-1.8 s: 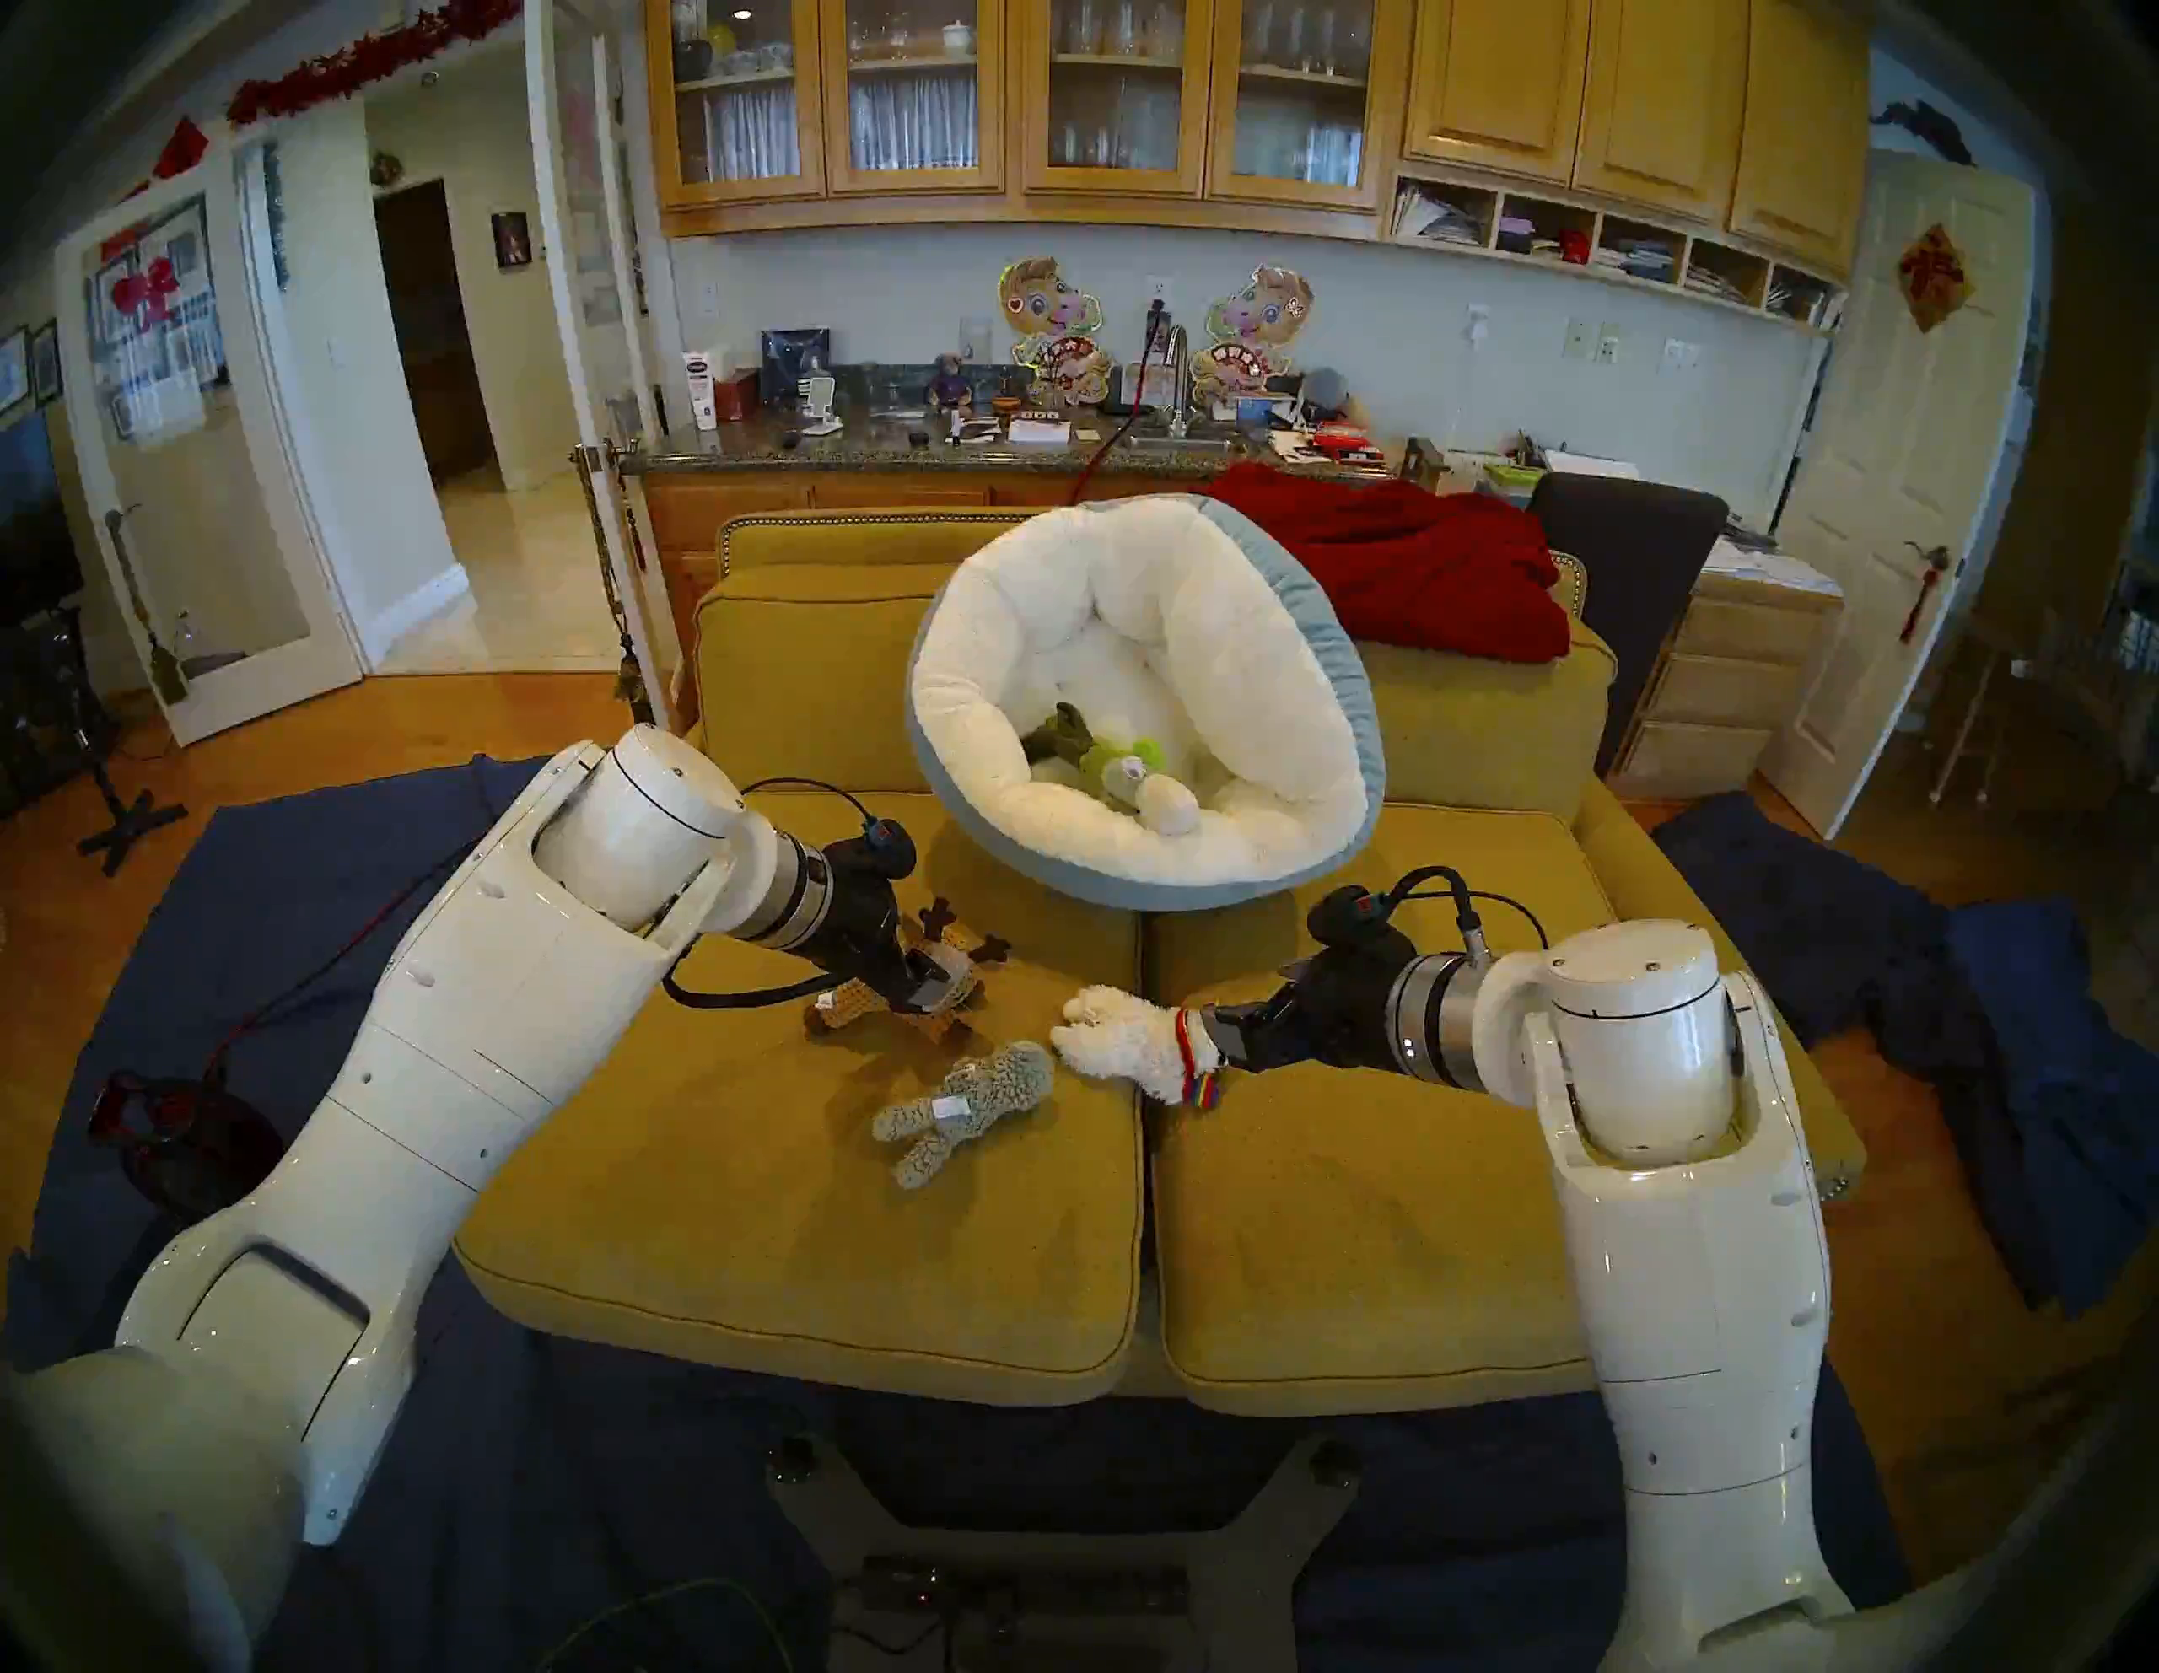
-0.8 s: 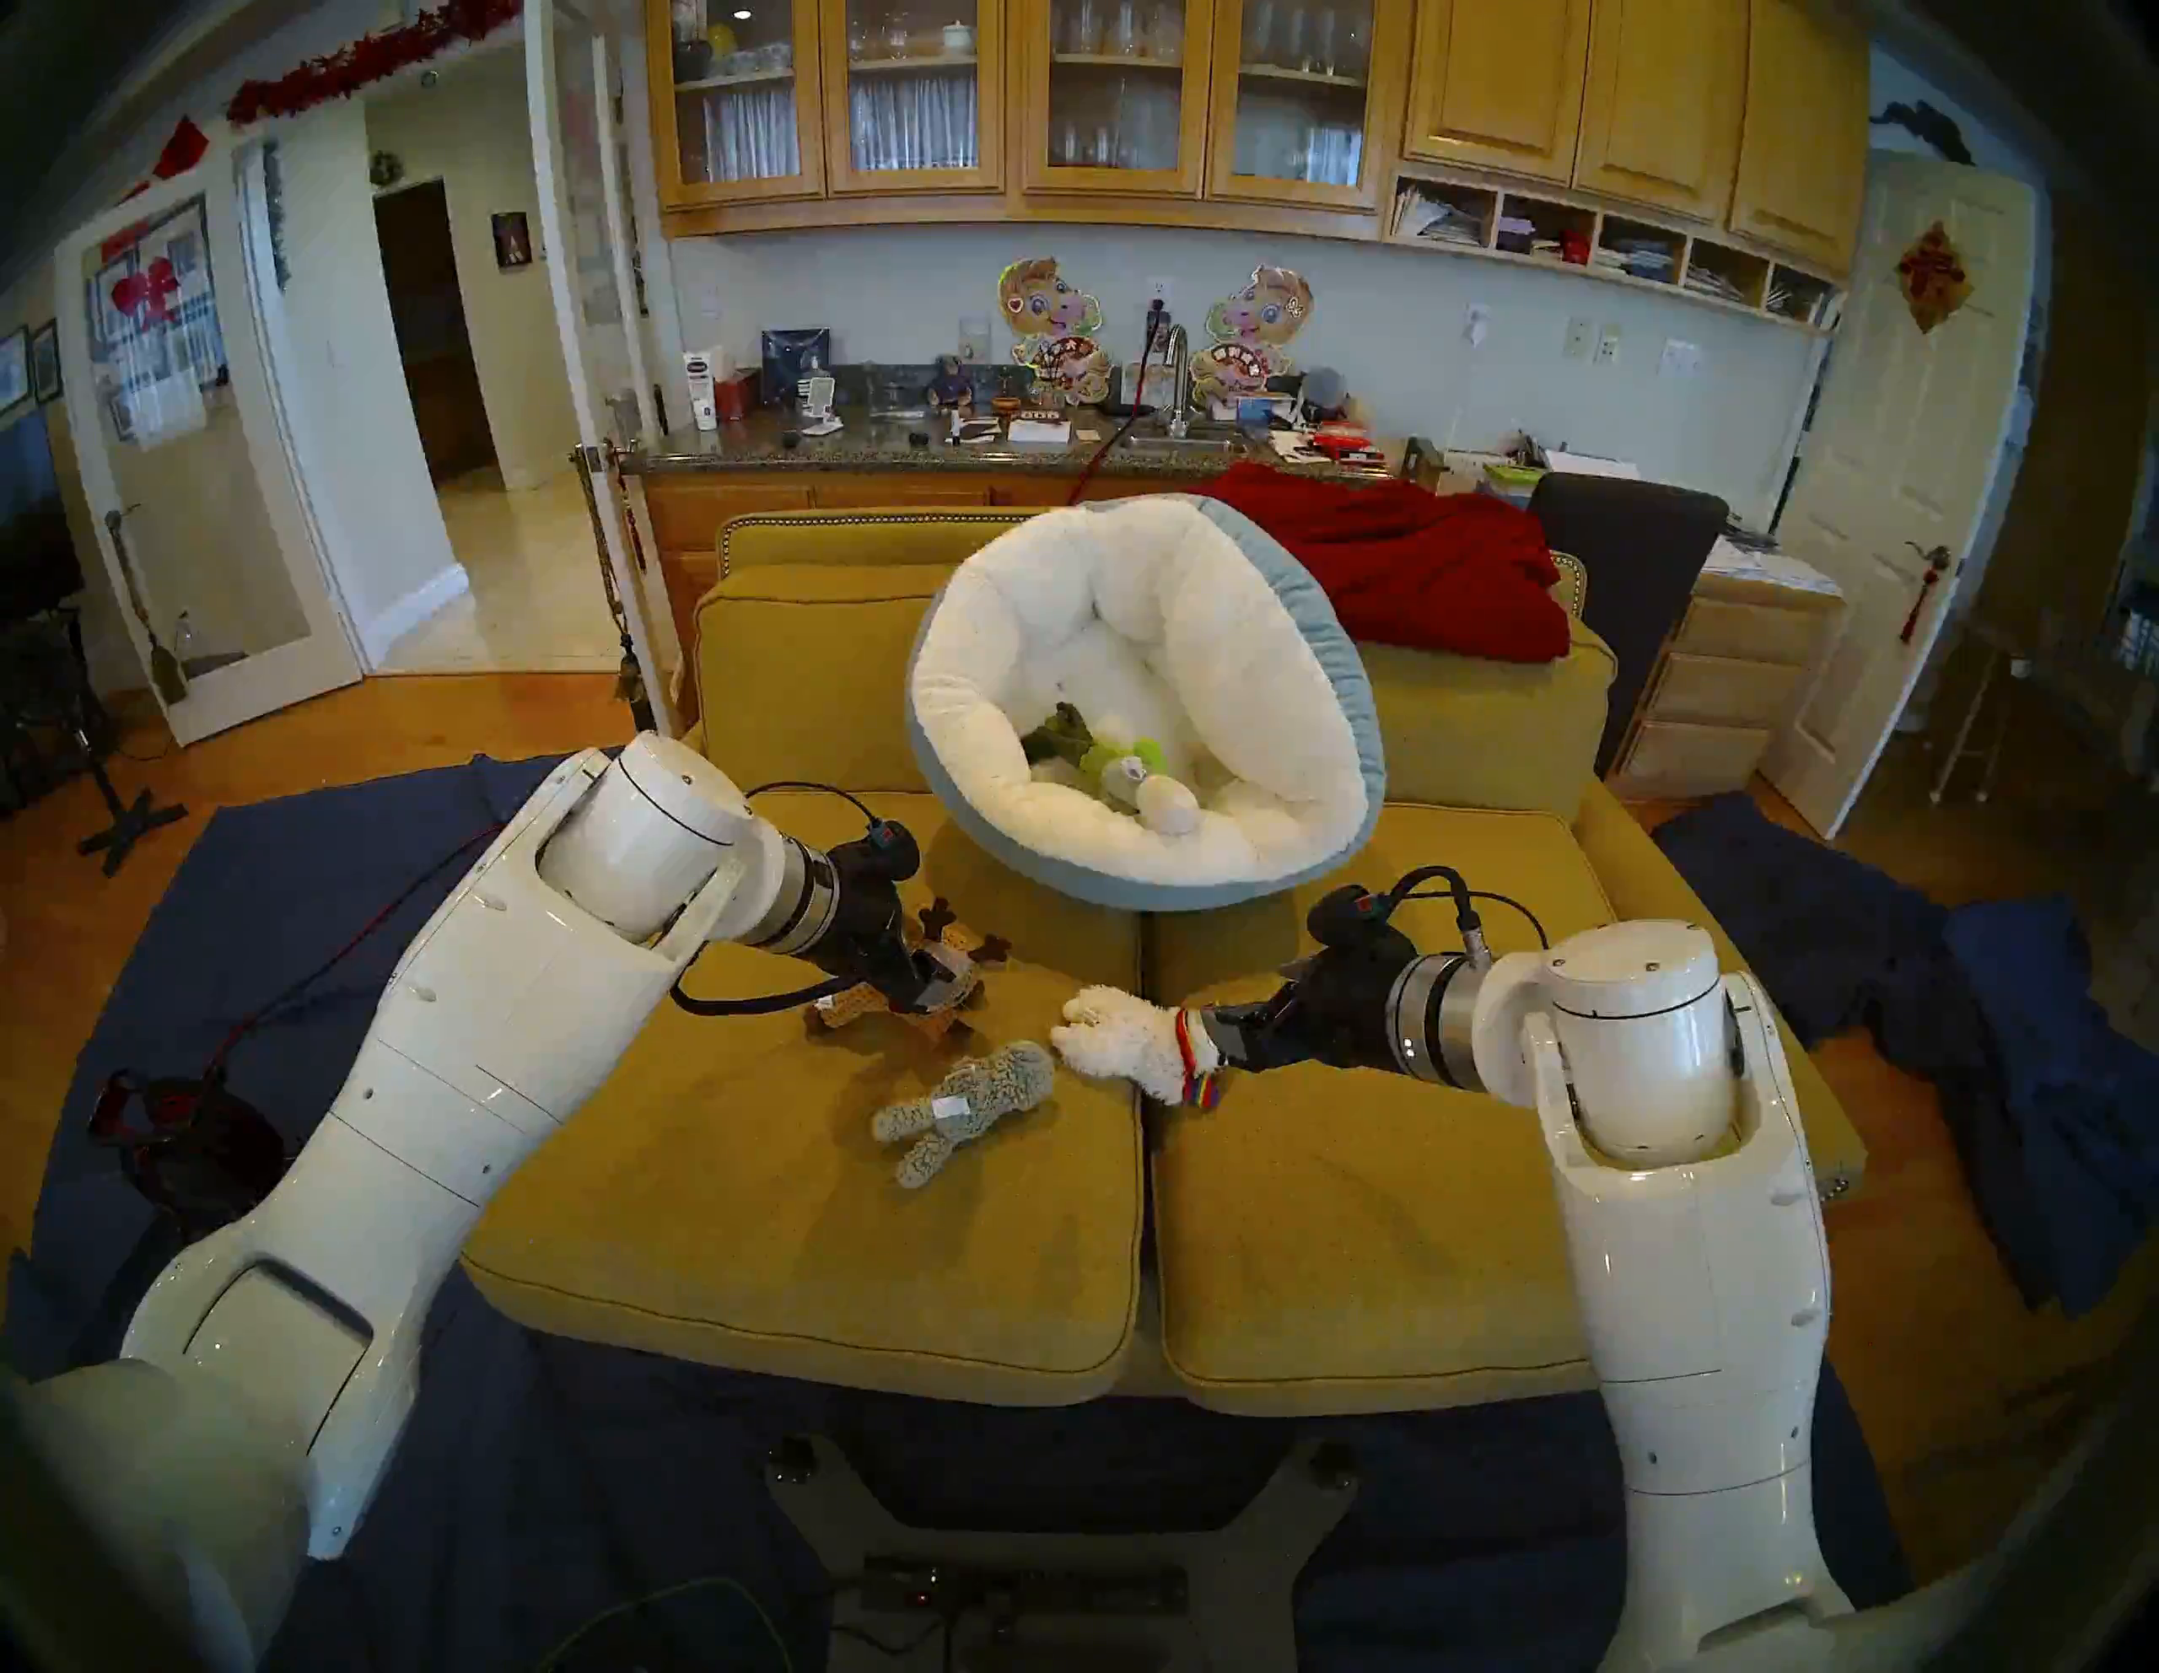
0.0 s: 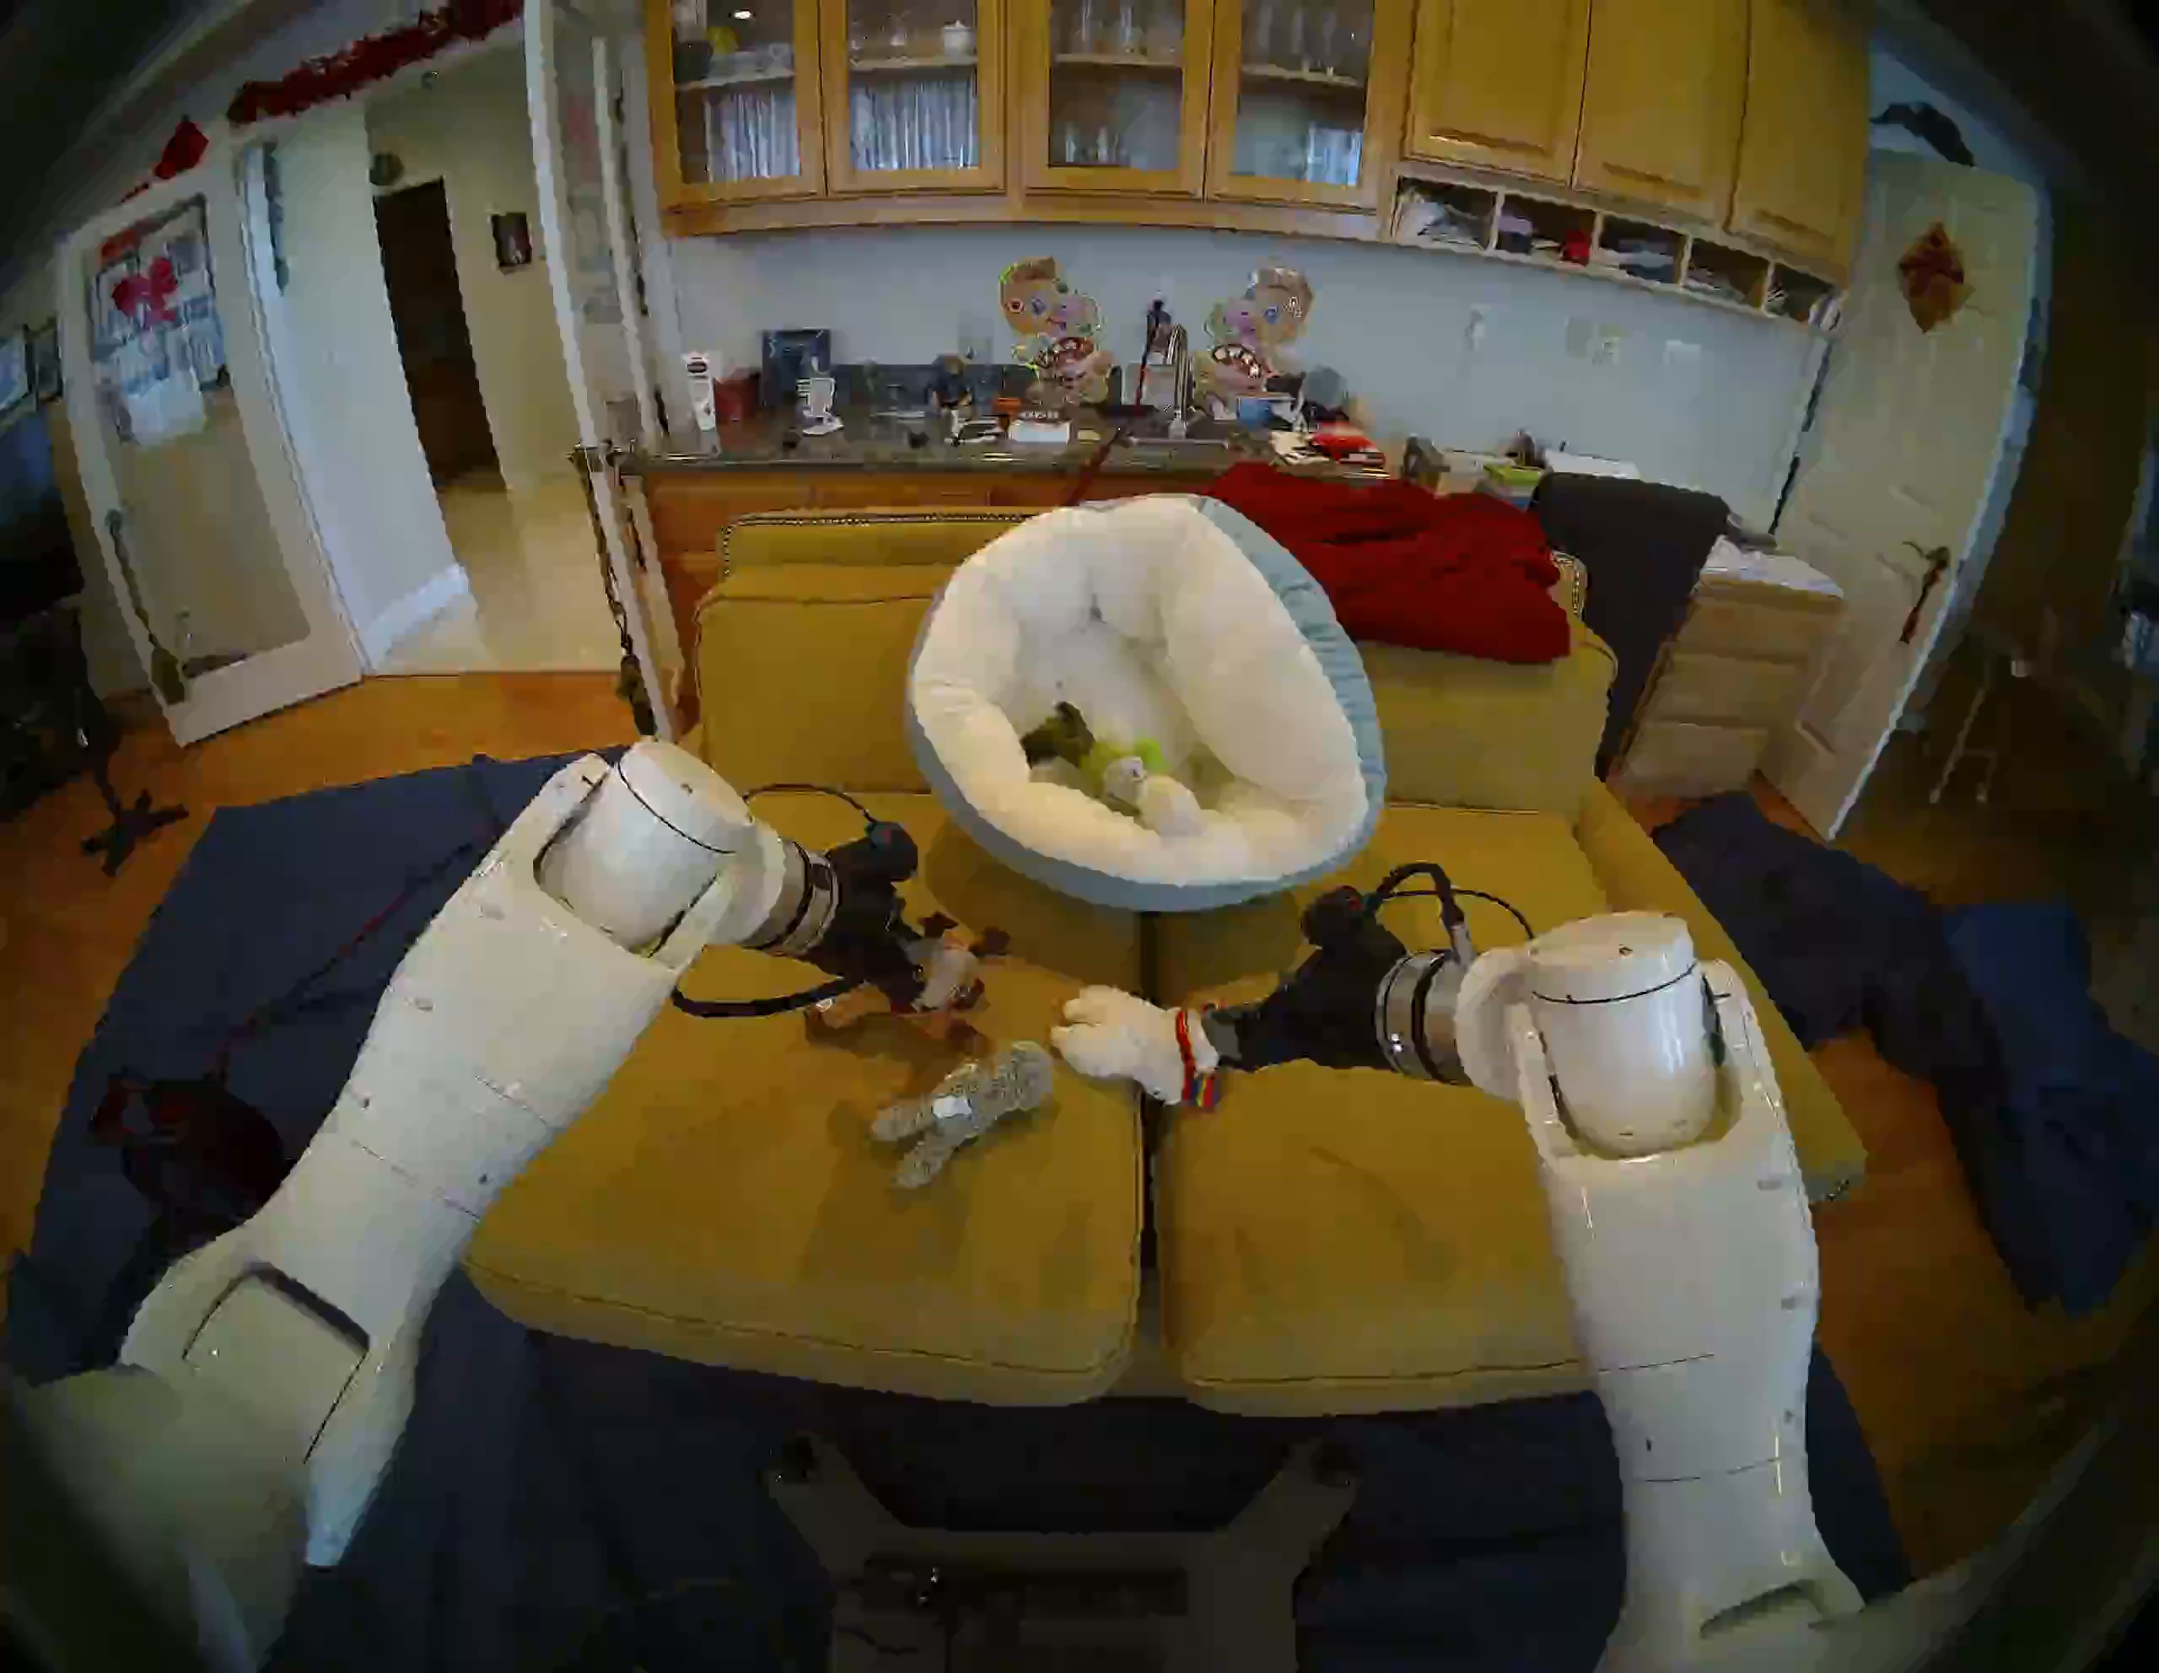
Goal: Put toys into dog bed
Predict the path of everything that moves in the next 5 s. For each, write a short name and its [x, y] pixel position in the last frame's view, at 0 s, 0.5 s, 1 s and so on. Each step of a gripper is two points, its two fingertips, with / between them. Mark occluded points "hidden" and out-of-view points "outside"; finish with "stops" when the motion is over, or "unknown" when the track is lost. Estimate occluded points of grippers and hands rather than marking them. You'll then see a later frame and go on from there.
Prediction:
brown reindeer plush toy: [911, 978] [914, 975] [918, 965] [921, 951] [922, 882] [933, 792] [947, 765] [978, 733] [1020, 702] [1039, 688] [1060, 673]
robot's left gripper: [898, 934]/[900, 936] [898, 931]/[900, 933] [900, 925]/[902, 927] [908, 918]/[910, 921] [888, 876]/[891, 878] [908, 756]/[910, 758] [920, 743]/[922, 745] [960, 698]/[963, 700] [1007, 679]/[1010, 680] [1028, 656]/[1031, 658] [1061, 621]/[1064, 623]
robot's right gripper: [1312, 982]/[1238, 1020] [1254, 999]/[1182, 1040] [1211, 1023]/[1144, 1064] [1229, 995]/[1161, 1038] [1240, 1006]/[1172, 1048] [1241, 1023]/[1174, 1065] [1240, 1033]/[1173, 1073] [1243, 1036]/[1176, 1075] [1213, 1057]/[1209, 1059] stops

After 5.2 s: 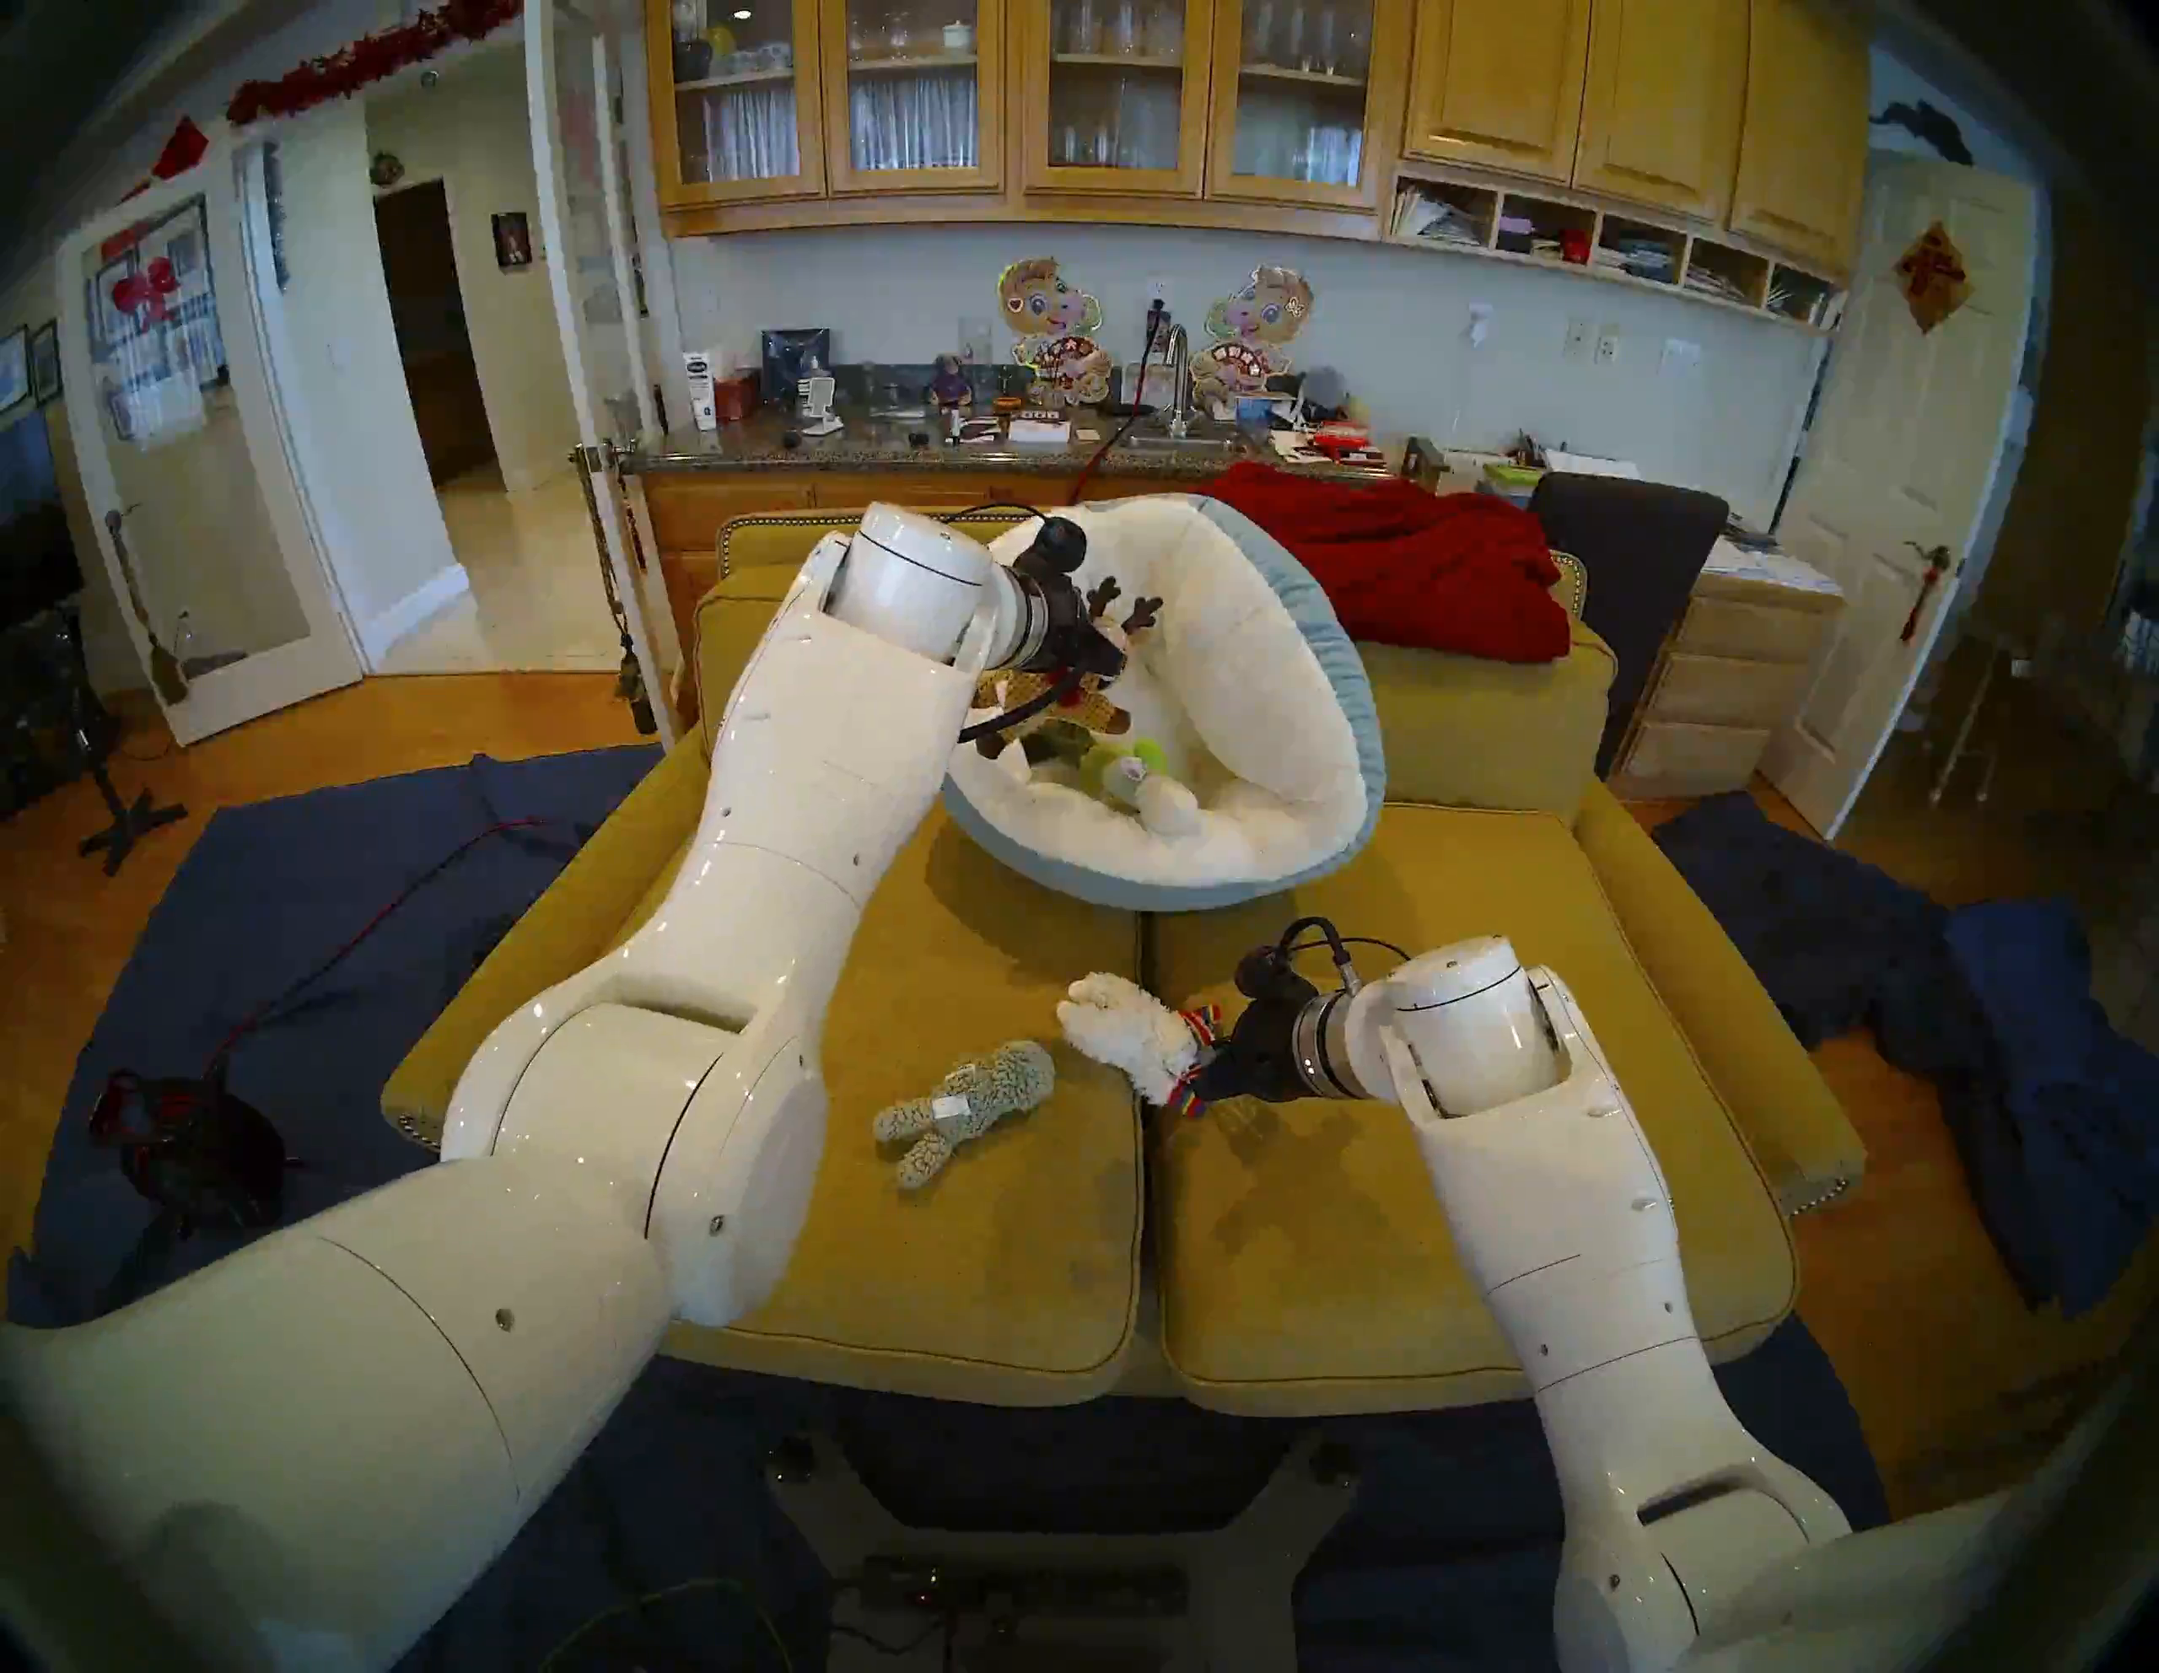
brown reindeer plush toy: [1069, 668] [1064, 691] [1058, 715] [1053, 739] stops
white plush toy with red scarf: [1150, 1039] [1154, 1037] [1157, 1034] [1160, 1032] [1167, 1029] [1173, 1013] [1198, 922] [1176, 854] [1141, 796] [1123, 756] [1116, 729]
robot's left gripper: [1070, 618]/[1073, 620] [1075, 647]/[1078, 649] [1043, 620]/[1116, 657] [1070, 562]/[1147, 596] [1098, 534]/[1174, 566] [1079, 594]/[1150, 630] [1009, 669]/[1077, 704] [962, 731]/[1028, 769] [952, 772]/[1020, 814] [948, 791]/[1018, 835] [944, 789]/[1016, 832]
robot's right gripper: [1229, 1053]/[1227, 1054] [1233, 1051]/[1232, 1052] [1235, 1050]/[1233, 1051] [1243, 1042]/[1241, 1043] [1253, 1036]/[1252, 1037] [1258, 1026]/[1256, 1028] [1287, 934]/[1285, 935] [1296, 829]/[1294, 831] [1240, 776]/[1238, 777] [1210, 771]/[1207, 772] [1205, 737]/[1203, 738]

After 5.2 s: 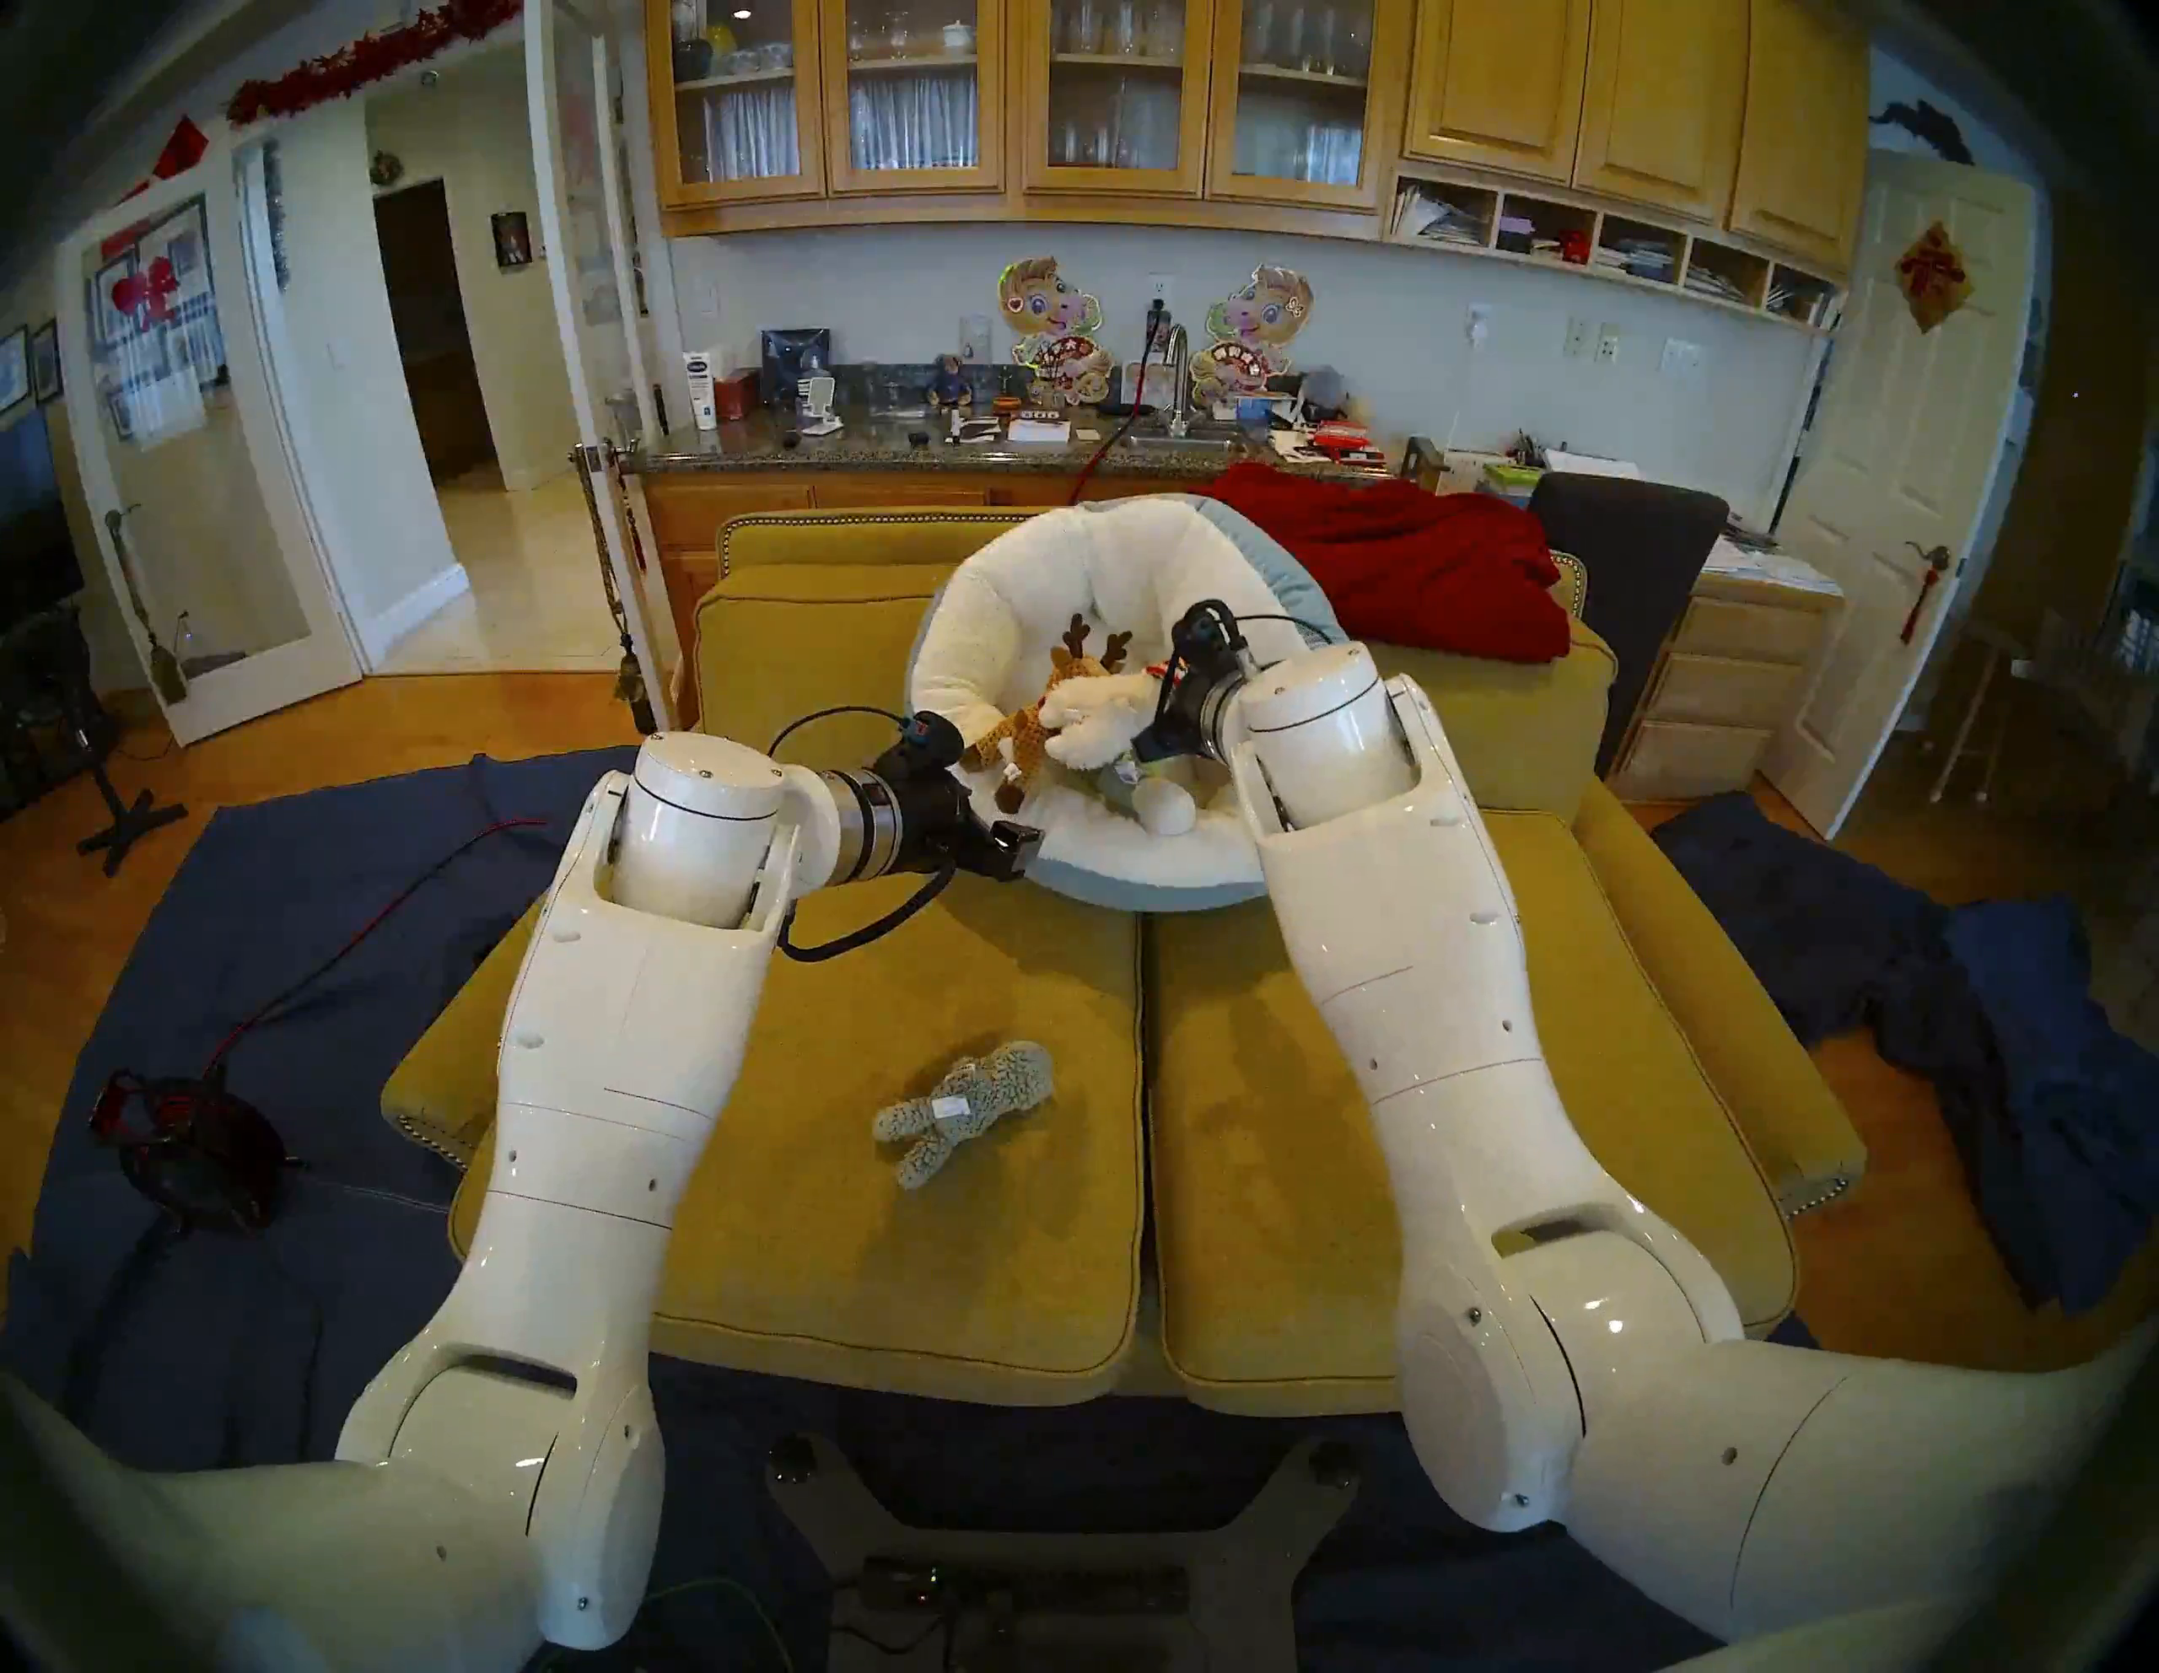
white plush toy with red scarf: [1113, 718] [1083, 691] [1073, 688] [1104, 708] stops
robot's right gripper: [1197, 702]/[1195, 704] [1167, 675]/[1165, 676] [1152, 677]/[1150, 678] [1159, 657]/[1157, 658] [1233, 610]/[1152, 638] [1296, 665]/[1214, 686] [1313, 719]/[1232, 735] [1364, 748]/[1283, 758] [1420, 772]/[1341, 778] [1444, 781]/[1370, 790] [1479, 785]/[1409, 802]

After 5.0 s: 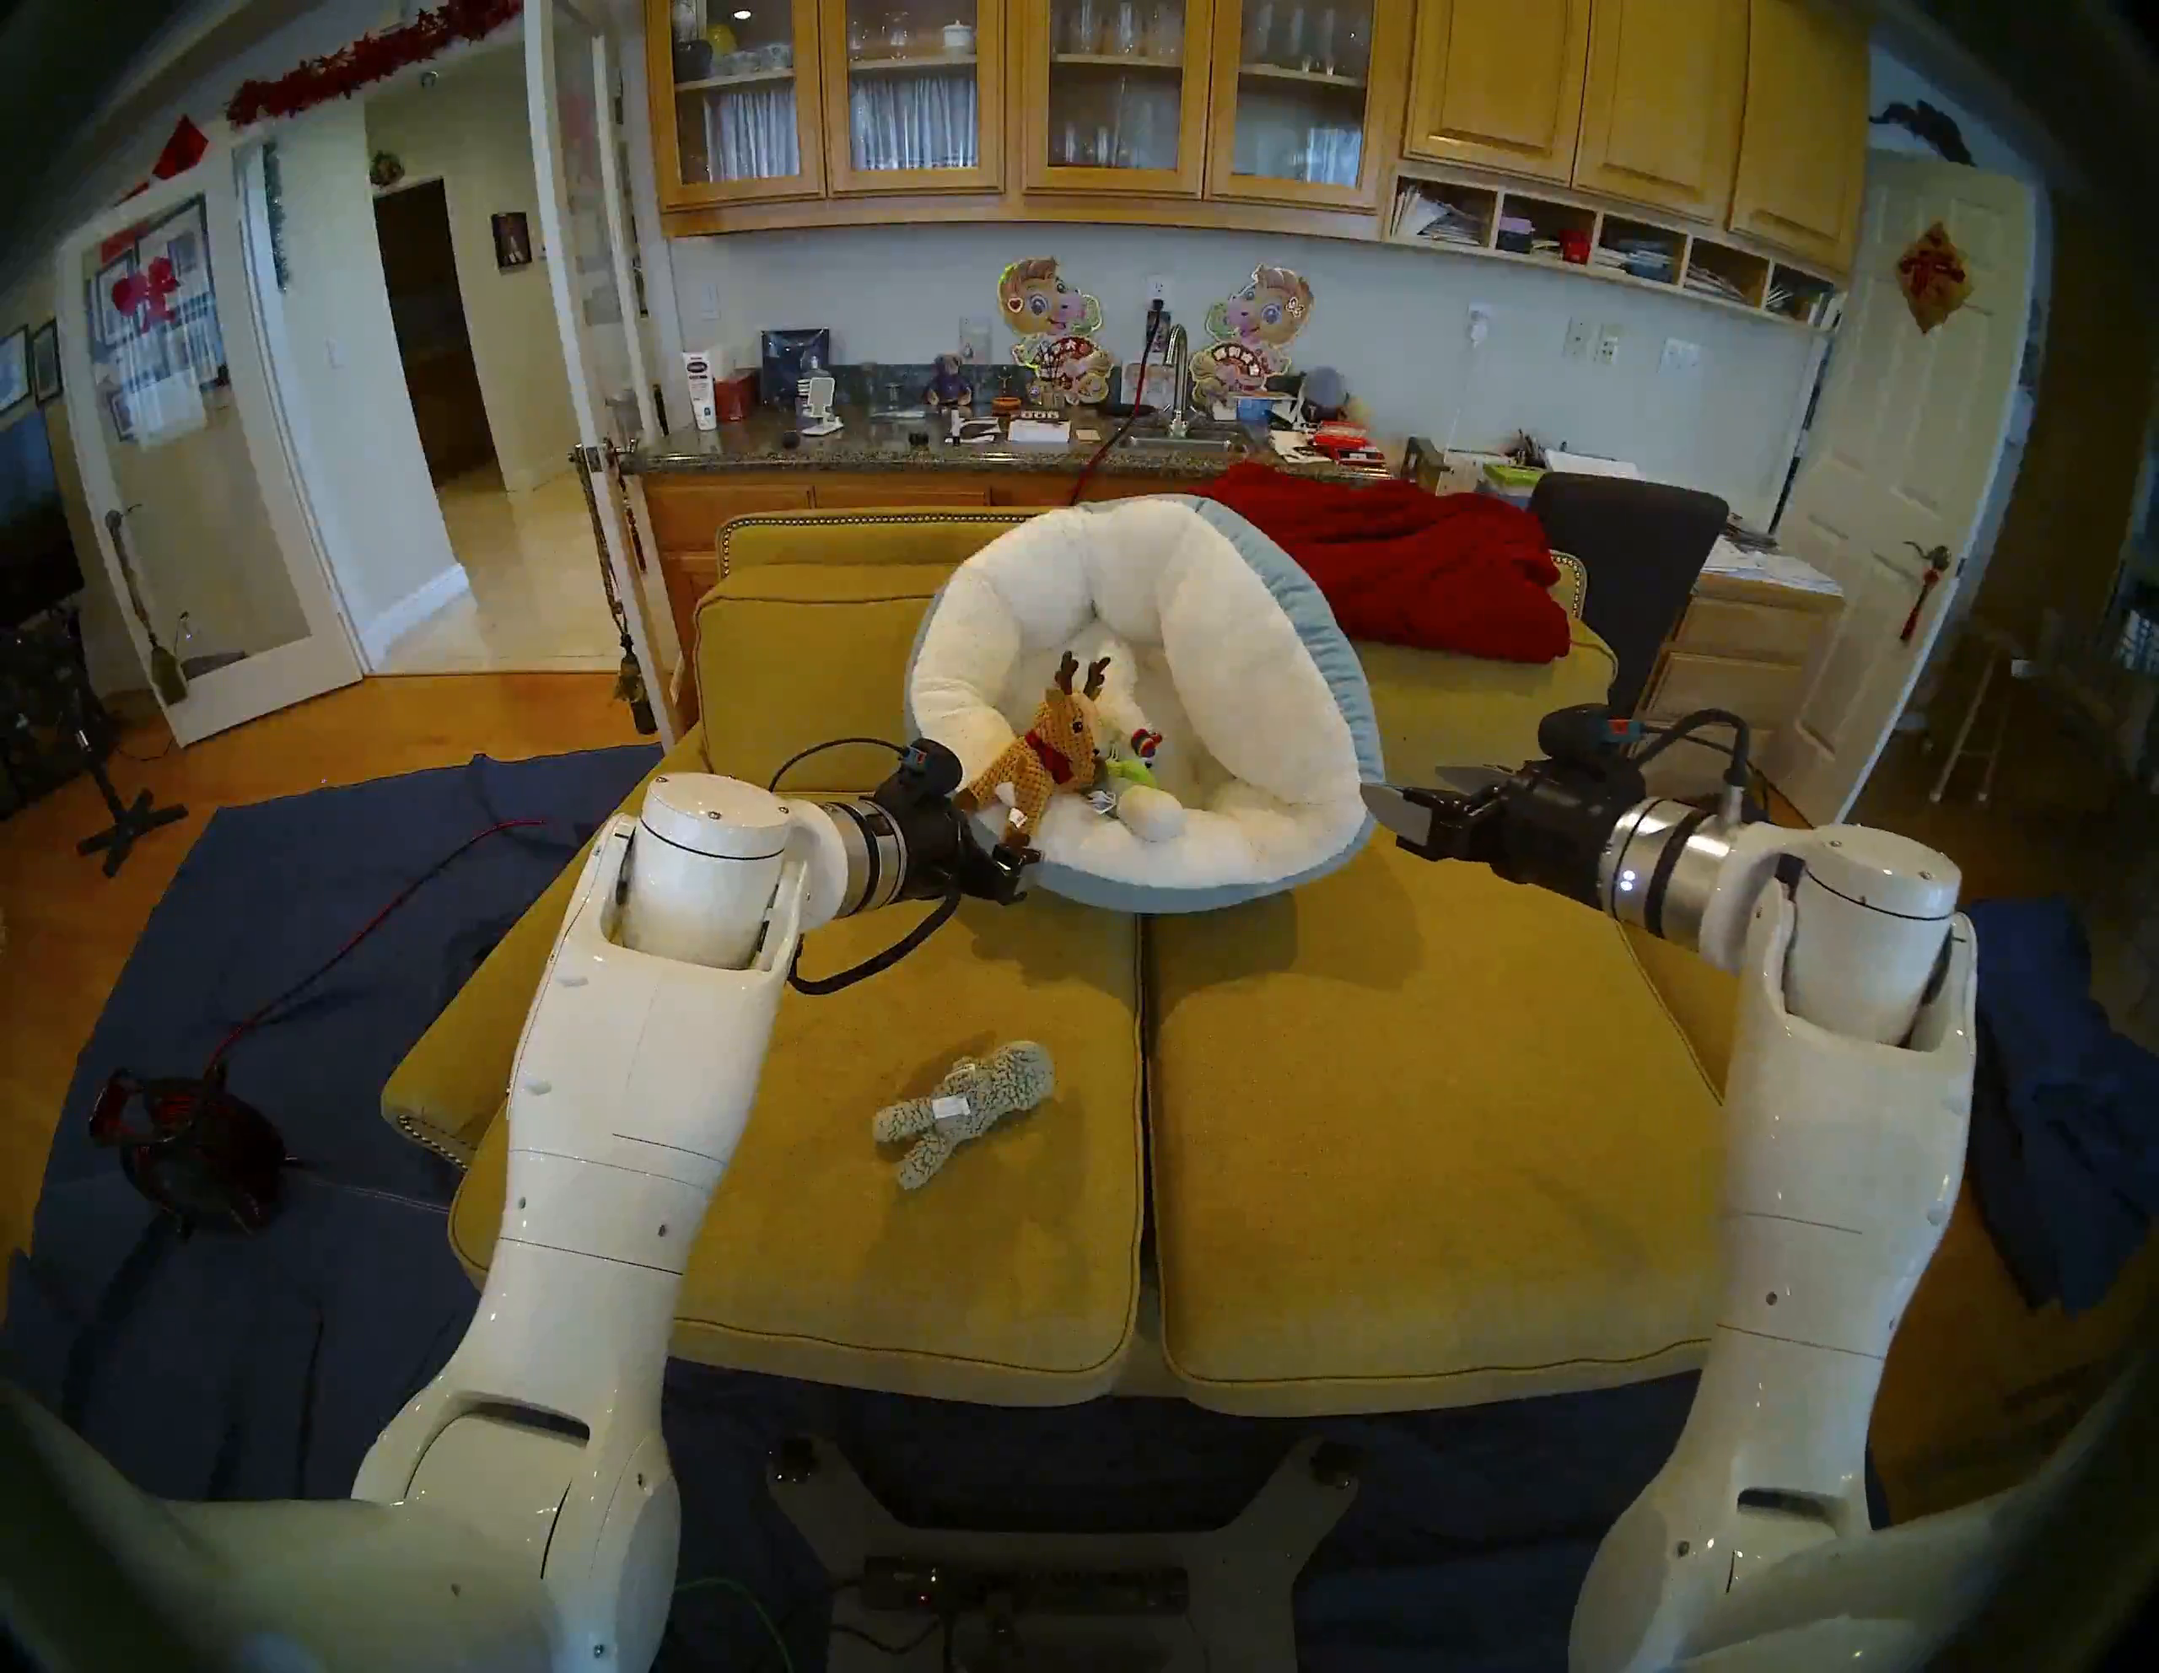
robot's left gripper: [940, 814]/[1015, 854] [940, 803]/[1015, 843] [940, 794]/[1016, 835] [942, 792]/[1017, 834] [942, 791]/[1017, 833] [950, 799]/[1025, 836] [946, 848]/[1023, 885] [963, 926]/[1040, 968] [978, 966]/[1048, 1022] [948, 997]/[1013, 1057] [954, 1031]/[1016, 1093]
robot's right gripper: [1479, 785]/[1409, 802] [1448, 836]/[1381, 868] [1382, 944]/[1328, 1012] [1380, 965]/[1326, 1032] stops

